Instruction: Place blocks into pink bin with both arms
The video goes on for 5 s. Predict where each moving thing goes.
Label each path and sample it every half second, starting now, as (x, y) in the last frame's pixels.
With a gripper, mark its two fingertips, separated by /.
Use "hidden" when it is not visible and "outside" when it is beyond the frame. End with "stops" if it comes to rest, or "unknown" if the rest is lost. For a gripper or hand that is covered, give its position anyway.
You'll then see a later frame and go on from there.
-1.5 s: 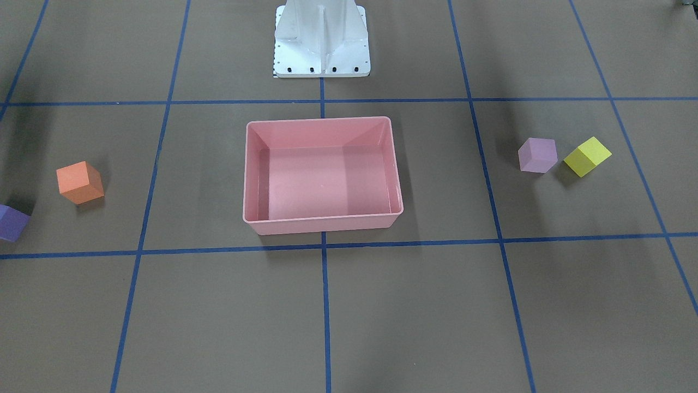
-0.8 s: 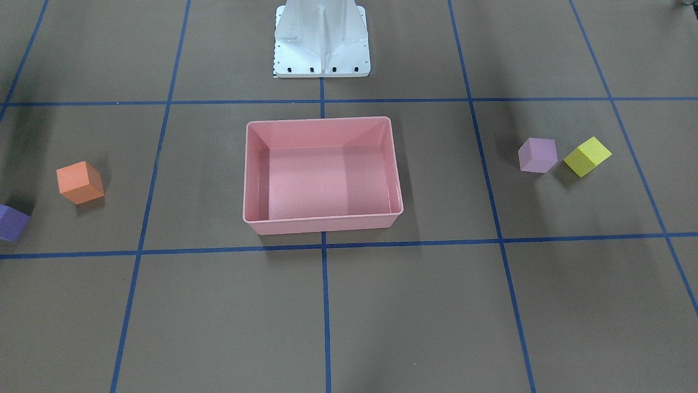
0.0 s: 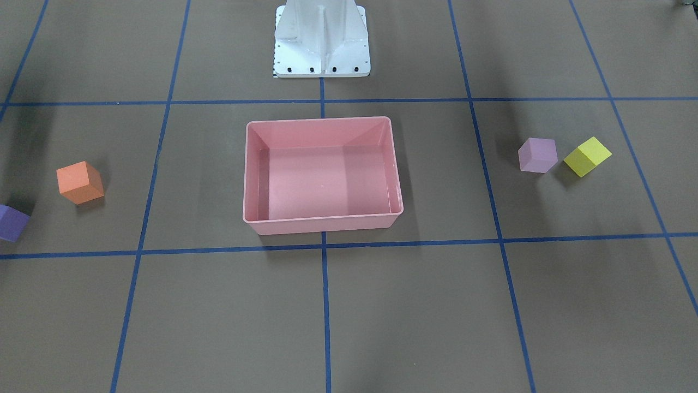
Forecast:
purple block: (10, 223) (10, 223) (10, 223) (10, 223) (11, 224) (12, 225) (38, 215) (69, 203) (129, 186) (238, 162) (297, 151)
robot's left gripper: outside outside outside outside outside outside outside outside outside outside/(697, 149) (678, 165)/(641, 160)
robot's right gripper: outside outside outside (4, 219)/outside (11, 221)/outside (19, 220)/outside (16, 221)/outside (47, 208)/(20, 204) (207, 168)/(184, 161) (300, 143)/(277, 137) (307, 151)/(285, 145)

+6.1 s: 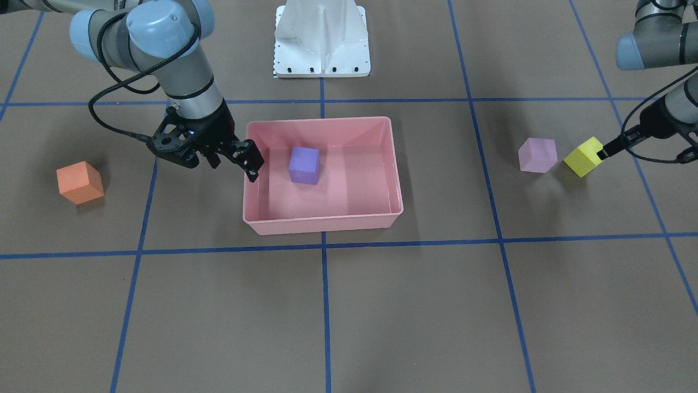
yellow block: (587, 156) (587, 156) (587, 156) (584, 157) (543, 154) (459, 145) (387, 142) (357, 155) (347, 166) stops
robot's left gripper: (625, 145)/(599, 157) (614, 146)/(588, 159) (600, 146)/(575, 159) (592, 151)/(575, 160) (579, 149)/(562, 156) (471, 128)/(451, 136) (381, 135)/(358, 141) (360, 152)/(338, 159) (361, 149)/(325, 160) stops
robot's right gripper: (255, 179)/(220, 167) (238, 184)/(203, 171) (222, 189)/(185, 176) (196, 191)/(160, 177) (126, 195)/(86, 183) (61, 190)/(16, 182) (44, 180)/outside (51, 184)/(6, 182) (83, 181)/(39, 185) (97, 173)/(54, 185) (94, 177)/(53, 188)

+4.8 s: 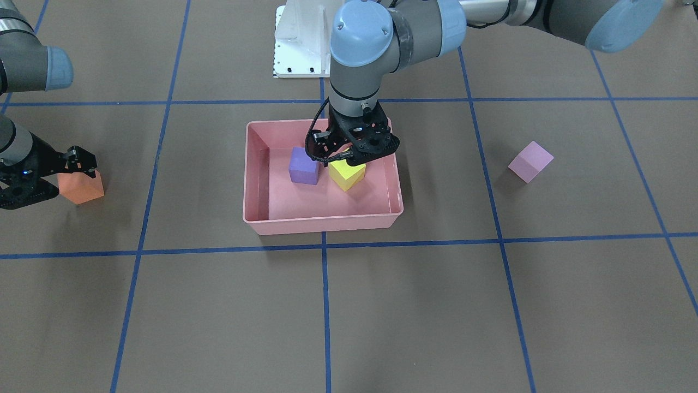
orange block: (81, 182) (81, 182) (105, 186) (131, 189) (197, 180) (276, 172) (297, 187) (318, 203) stops
robot's left gripper: (366, 150)/(327, 162) (366, 148)/(326, 160) (372, 146)/(332, 157) (431, 132)/(391, 139) (514, 129)/(474, 134) (574, 134)/(532, 136) (589, 136)/(547, 139) (578, 148)/(544, 161) (555, 160)/(528, 177) (549, 156)/(522, 173) (547, 153)/(520, 170)
robot's right gripper: (94, 174)/(52, 187) (99, 176)/(58, 187) (102, 173)/(71, 182) (110, 181)/(84, 188) (220, 172)/(193, 174) (299, 165)/(273, 165) (314, 185)/(289, 184) (313, 181)/(273, 181) (257, 176)/(216, 174) (248, 178)/(208, 176) (247, 177)/(207, 176)

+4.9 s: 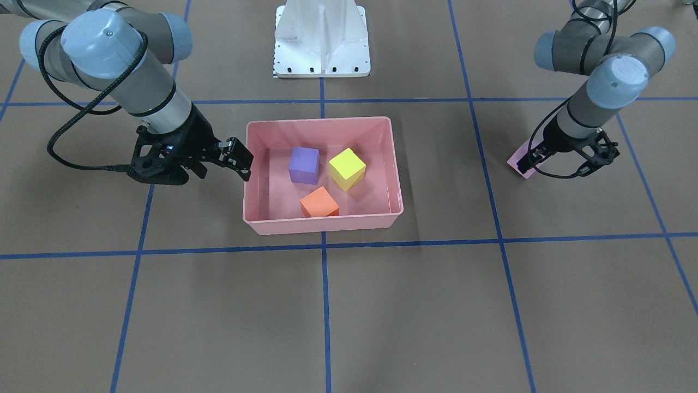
light pink block: (529, 159) (525, 160) (525, 159) (513, 155) (465, 148) (410, 165) (354, 185) (345, 192) (353, 194) stops
robot's left gripper: (548, 154)/(521, 171) (549, 148)/(521, 164) (543, 149)/(515, 165) (537, 155)/(513, 168) (485, 147)/(468, 155) (388, 153)/(367, 163) (351, 185)/(331, 195) (352, 187)/(328, 198) (422, 182)/(388, 195) (560, 164)/(525, 167) (677, 145)/(636, 139)
robot's right gripper: (248, 177)/(207, 176) (247, 179)/(206, 177) (244, 179)/(204, 177) (233, 177)/(192, 175) (166, 174)/(125, 172) (130, 176)/(87, 175) (129, 178)/(86, 177) (129, 179)/(86, 177) (106, 184)/(62, 182) (20, 181)/outside outside

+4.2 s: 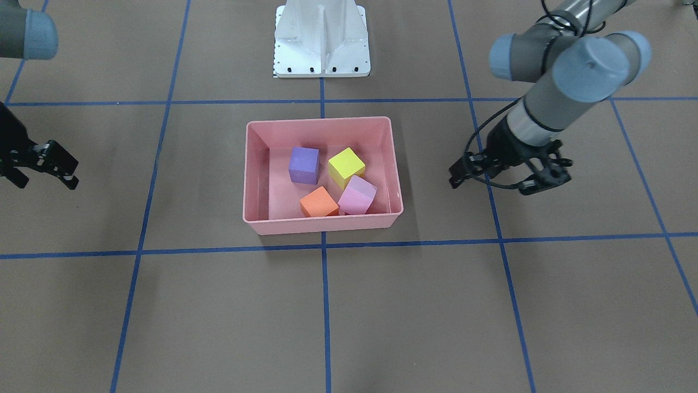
robot's left gripper: (483, 177)/(449, 185) (618, 154)/(580, 153) outside/(663, 134) outside/(687, 134) outside/(691, 132) outside/(692, 134) outside/(693, 136) outside/(697, 134) stops
robot's right gripper: (76, 186)/(29, 185) outside outside outside outside outside outside stops

